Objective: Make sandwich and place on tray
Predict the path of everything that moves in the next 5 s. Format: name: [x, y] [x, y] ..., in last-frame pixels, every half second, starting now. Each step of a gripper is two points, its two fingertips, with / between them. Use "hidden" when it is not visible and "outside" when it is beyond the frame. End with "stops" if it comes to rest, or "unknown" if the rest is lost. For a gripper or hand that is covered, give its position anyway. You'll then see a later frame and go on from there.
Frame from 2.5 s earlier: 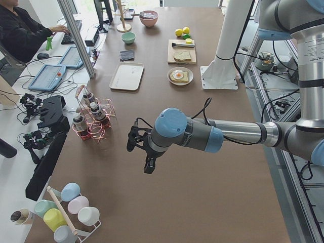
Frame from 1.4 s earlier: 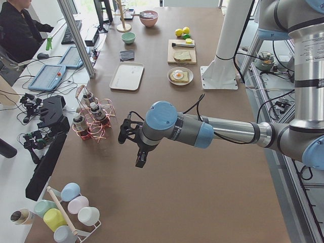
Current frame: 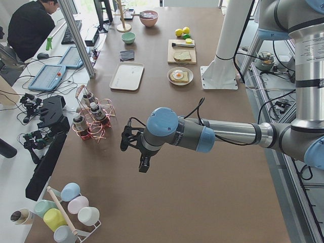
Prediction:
robot's left gripper: [142, 168]/[145, 148] [142, 168]/[145, 148] [142, 169]/[146, 150] [143, 169]/[147, 149] [144, 169]/[148, 150] [145, 170]/[149, 151] [147, 171]/[151, 152] [146, 163]/[149, 145] [145, 142]/[146, 126] [146, 126]/[147, 111] [151, 115]/[151, 101]
robot's right gripper: [160, 3]/outside [161, 3]/outside [161, 3]/outside [162, 3]/outside [162, 3]/outside [162, 3]/outside [162, 3]/outside [162, 3]/[161, 0] [161, 8]/[160, 6] [162, 16]/[161, 14] [164, 24]/[164, 22]

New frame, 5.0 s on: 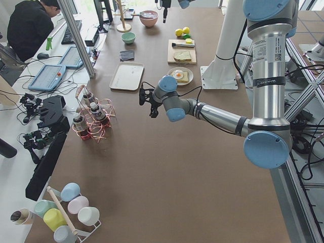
robot's left gripper: [150, 116]/[150, 102] [153, 111]/[153, 98] [154, 110]/[154, 97] [154, 110]/[154, 97] stops
robot's right gripper: [164, 23]/[164, 22] [168, 35]/[168, 33] [175, 45]/[175, 43] [180, 50]/[179, 48] [182, 54]/[181, 51] [181, 55]/[181, 52] [179, 52]/[179, 51] stops

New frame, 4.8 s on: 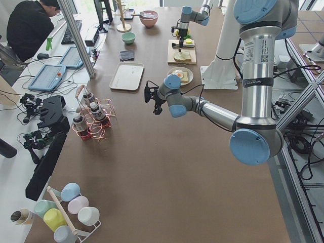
plain bread slice: [182, 56] [182, 56] [182, 56] [181, 57] [180, 59] [178, 61] [177, 64] [178, 67] [179, 71] [179, 73] [179, 74]
robot's right gripper: [179, 52]/[179, 51] [179, 52]/[179, 51] [180, 54]/[180, 53] [180, 54]/[180, 54] [179, 50]/[179, 50] [176, 53]/[176, 53] [177, 62]/[177, 62] [179, 68]/[179, 68] [178, 70]/[178, 70] [177, 69]/[177, 67] [171, 59]/[172, 58]

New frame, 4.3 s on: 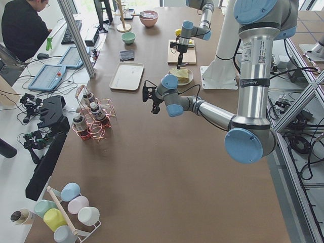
plain bread slice: [179, 73] [179, 74] [179, 74] [179, 74] [179, 74] [179, 74] [179, 74] [177, 73] [170, 71] [160, 68] [149, 65]
round white plate: [180, 76] [180, 76] [180, 76] [180, 76] [180, 76] [180, 76] [180, 76] [178, 76] [172, 74] [161, 72] [150, 69]
bread slice with fried egg: [179, 76] hidden hidden hidden hidden hidden [179, 76] [177, 76] [171, 74] [160, 71] [149, 69]
robot's left gripper: [152, 112]/[152, 99] [152, 109]/[151, 97] [161, 99]/[159, 87] [170, 87]/[169, 76] [175, 85]/[172, 75] [176, 86]/[174, 78] [180, 87]/[179, 80] [180, 86]/[180, 85] [180, 82]/[180, 82] [174, 79]/[174, 79] [155, 78]/[155, 77]
robot's right gripper: [178, 70]/[178, 68] [174, 63]/[174, 61] [165, 50]/[167, 50] [160, 44]/[161, 43] [157, 44]/[159, 43] [156, 44]/[159, 43] [156, 44]/[159, 43] [156, 44]/[159, 43] [156, 44]/[158, 43] [156, 42]/[158, 42] [161, 37]/[164, 36]

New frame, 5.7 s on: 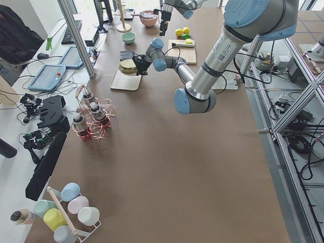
plain bread slice: [130, 64] [128, 67] [126, 70] stops
round white plate: [131, 68] [129, 71] [127, 74] stops
bread slice with fried egg: [130, 67] [128, 70] [126, 74] stops
robot's left gripper: [137, 76]/[137, 76] [132, 81]/[132, 80] [132, 82]/[131, 80] [135, 86]/[131, 76] [144, 83]/[139, 72] [149, 92]/[146, 82] [145, 96]/[143, 85] [138, 107]/[138, 94] [139, 121]/[141, 106] [144, 135]/[146, 119] [153, 145]/[156, 129]
robot's right gripper: [161, 36]/[163, 36] [159, 37]/[161, 36] [158, 37]/[161, 36] [159, 36]/[161, 36] [158, 36]/[161, 36] [155, 28]/[157, 29] [155, 16]/[156, 15] [158, 5]/[158, 5] [164, 4]/[163, 3] outside outside

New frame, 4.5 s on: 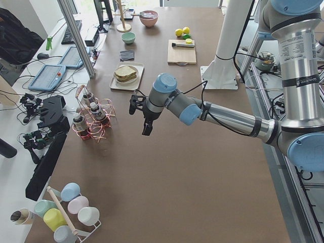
robot's left gripper: [144, 134]/[146, 119] [153, 145]/[156, 129] [159, 159]/[162, 143] [137, 161]/[144, 146] [132, 161]/[139, 144] [139, 165]/[144, 147] [141, 166]/[145, 148] stops

